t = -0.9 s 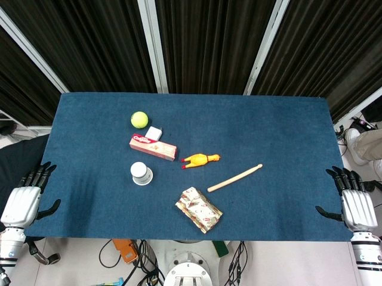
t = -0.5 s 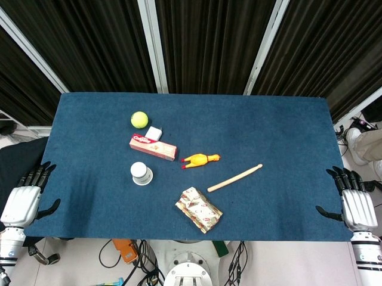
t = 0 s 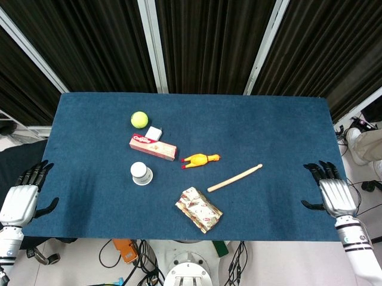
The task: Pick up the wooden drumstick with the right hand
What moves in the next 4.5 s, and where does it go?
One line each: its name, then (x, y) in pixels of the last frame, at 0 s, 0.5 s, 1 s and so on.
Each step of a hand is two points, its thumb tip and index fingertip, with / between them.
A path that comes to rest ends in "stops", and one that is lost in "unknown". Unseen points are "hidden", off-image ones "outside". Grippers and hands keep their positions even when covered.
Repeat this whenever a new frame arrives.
right robot hand: (302, 201)/(304, 166) (259, 192)/(246, 164) (247, 188)/(237, 169) (239, 185)/(231, 171) (236, 185)/(229, 172) (235, 186)/(229, 175) (233, 185)/(227, 176) (230, 185)/(225, 177) (228, 183)/(224, 176) (226, 181)/(221, 172)

